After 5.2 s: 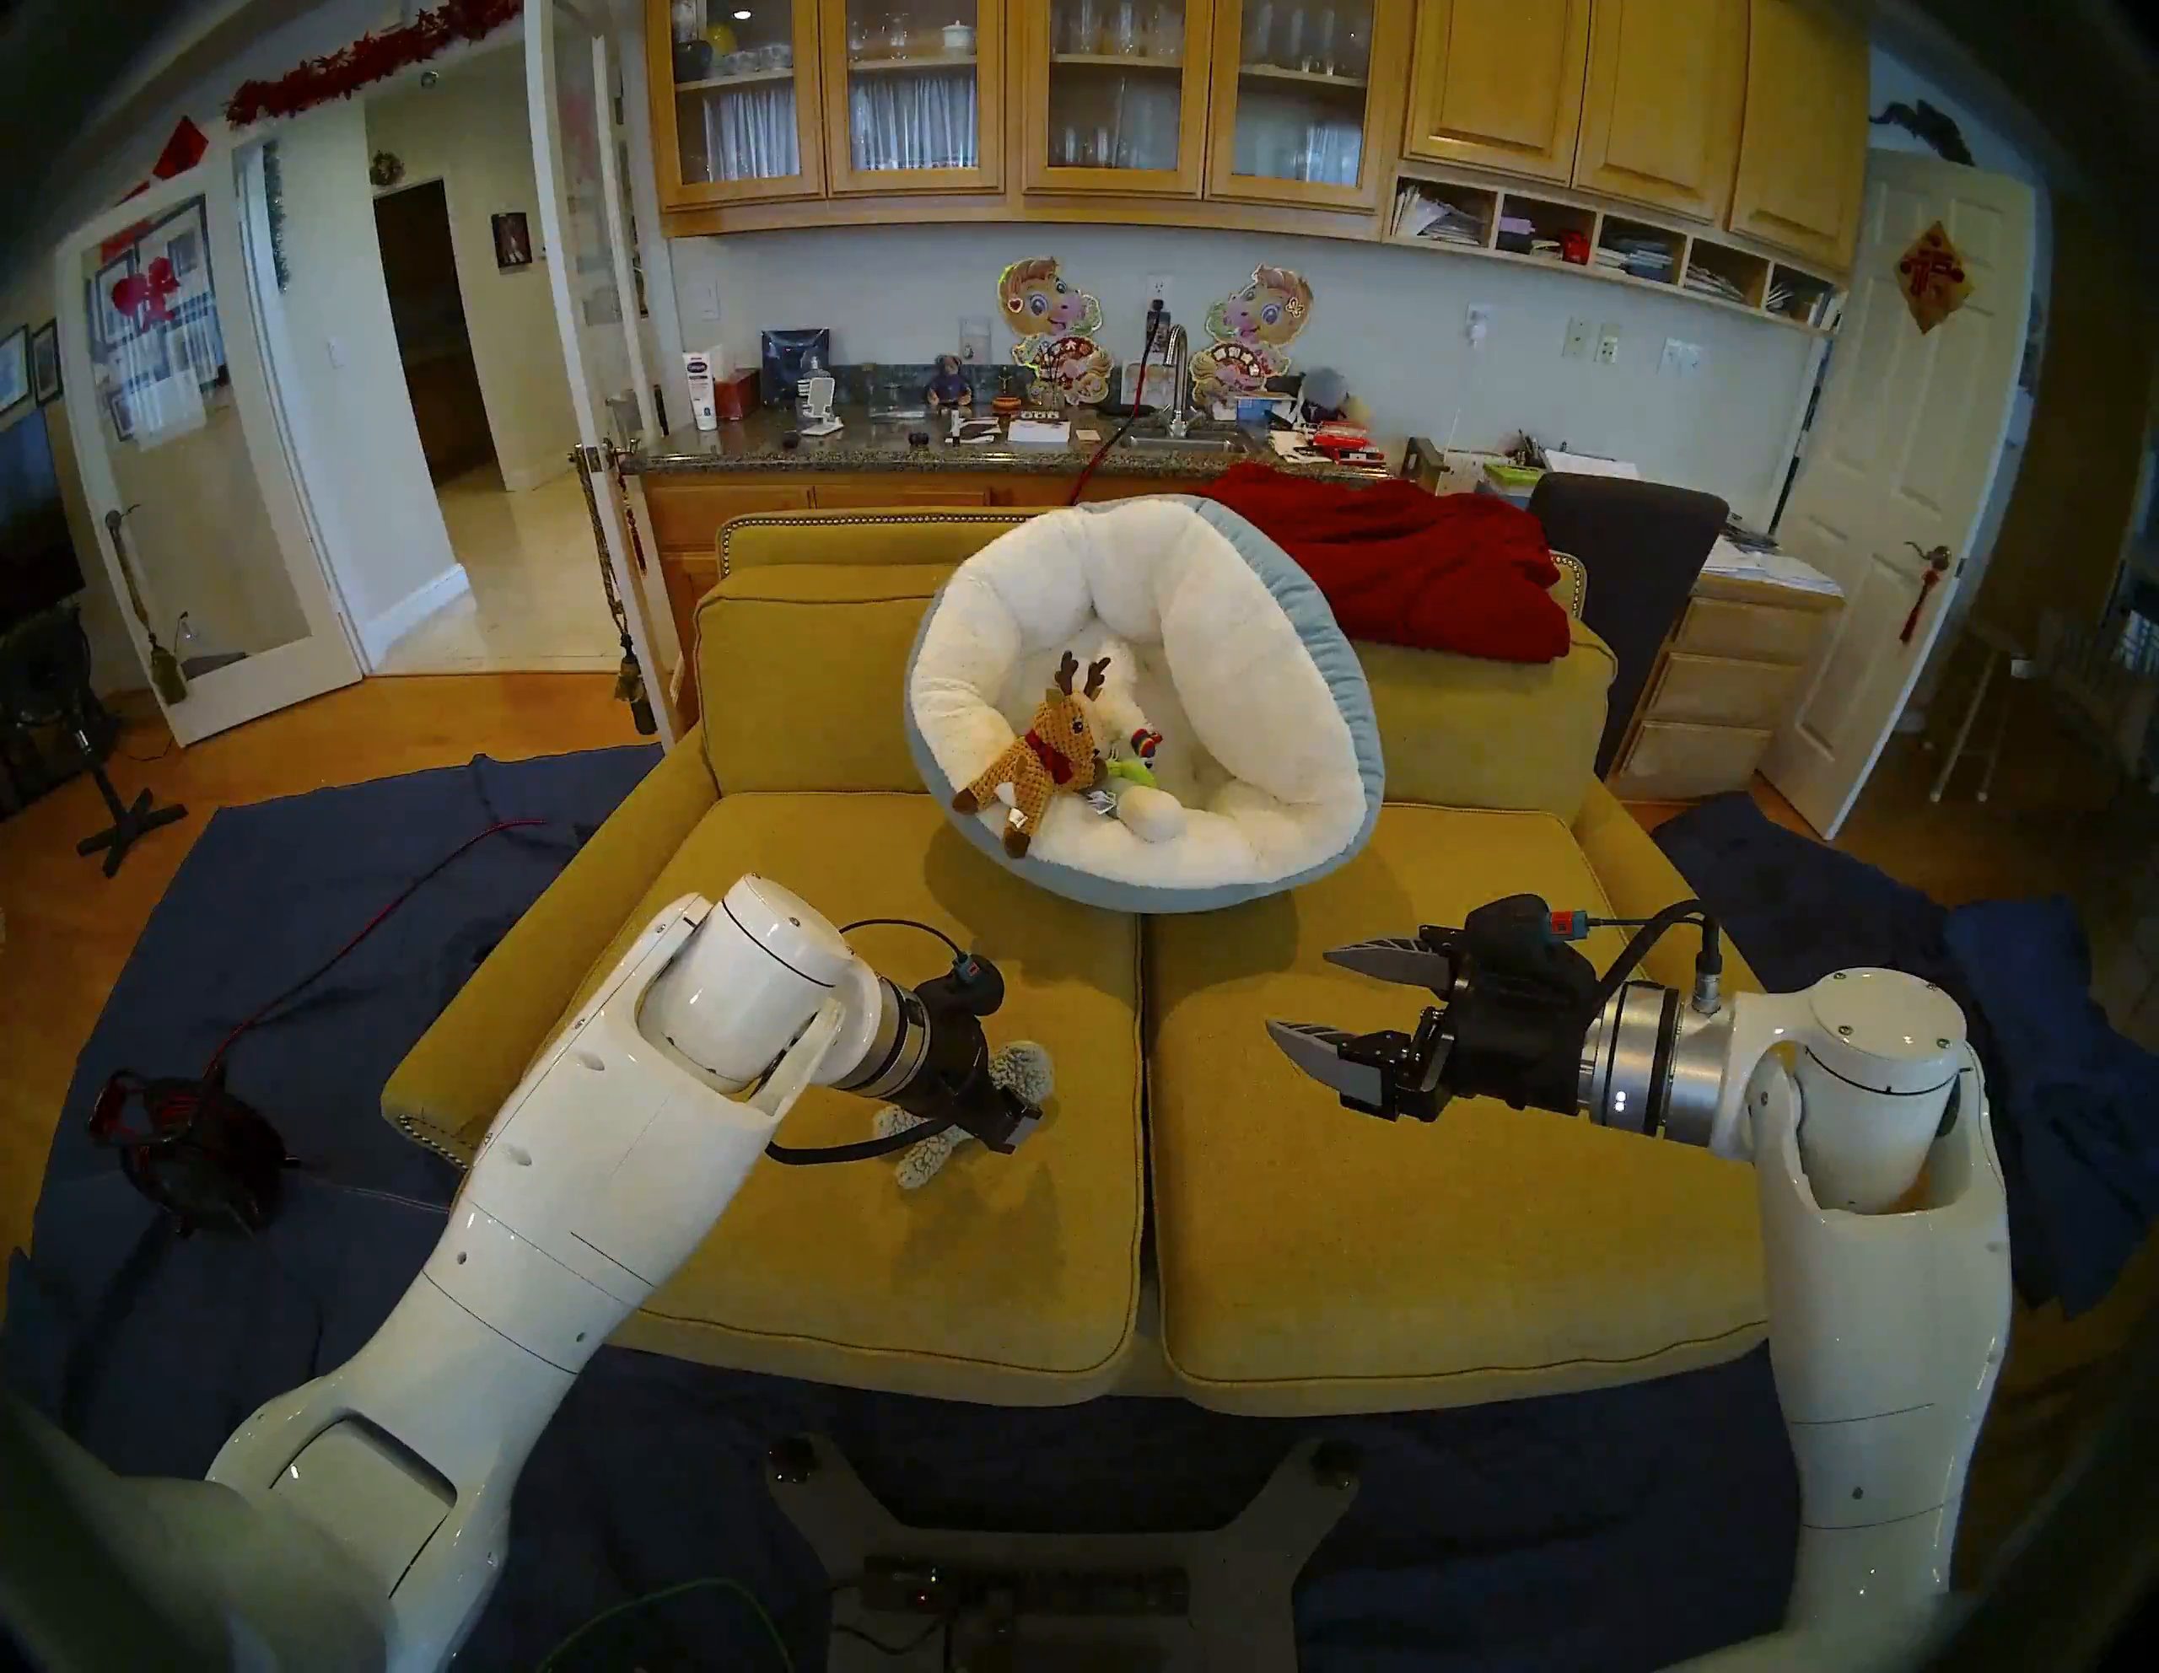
gray knitted plush toy: [965, 1106] [977, 1095] [982, 1042] [993, 903] [1001, 814] [1013, 747] [1014, 719] [1013, 696] [1007, 683] [999, 682] [987, 666]
robot's left gripper: [953, 1043]/[1014, 1105] [970, 1071]/[987, 1090] [983, 1007]/[985, 1010] [994, 872]/[997, 874] [1000, 786]/[1003, 787] [1012, 714]/[1015, 716] [1017, 679]/[1020, 681] [1016, 660]/[1019, 661] [1017, 631]/[1020, 633] [1004, 654]/[1007, 655] [988, 630]/[991, 631]

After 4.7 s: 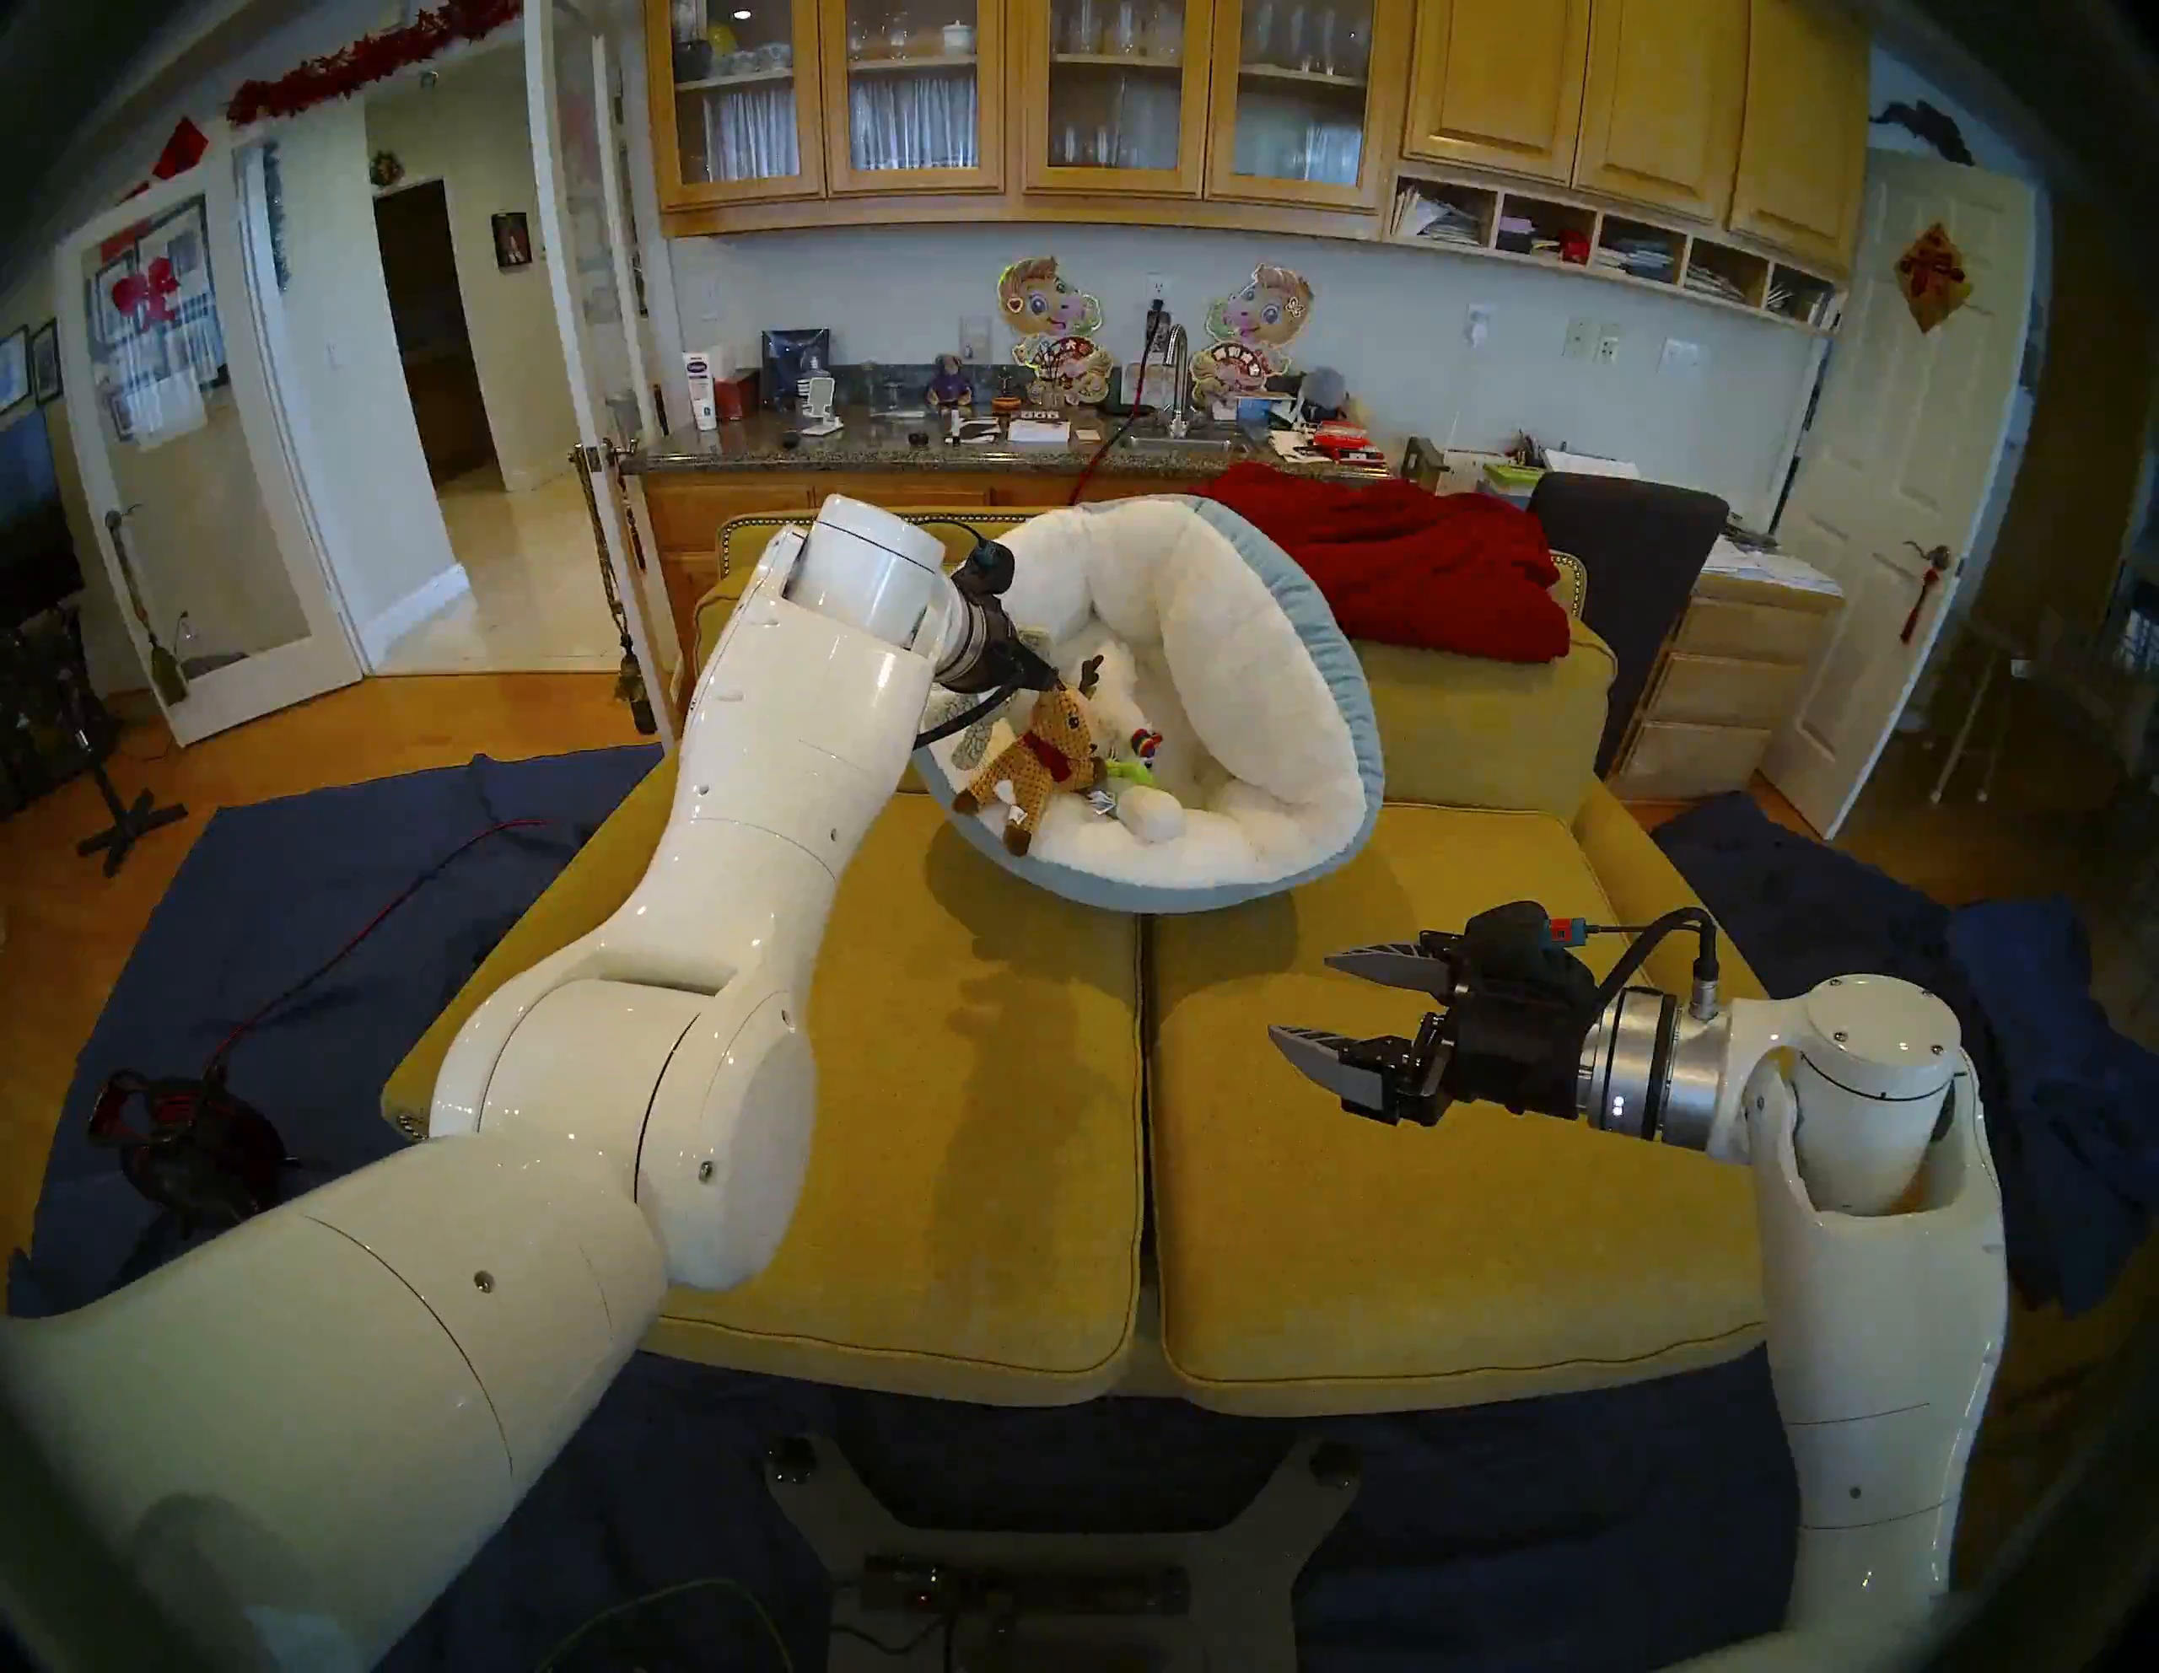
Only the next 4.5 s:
gray knitted plush toy: [995, 685] [982, 654] [982, 651] [994, 670] [1005, 688] [1007, 715] stops
robot's left gripper: [996, 649]/[999, 650] [985, 617]/[987, 618] [983, 610]/[987, 612] [980, 620]/[986, 623] [993, 635]/[1000, 638] [977, 595]/[1053, 619] [1049, 573]/[1124, 592] [1052, 579]/[1124, 598] [997, 599]/[1066, 616] [929, 637]/[996, 650]

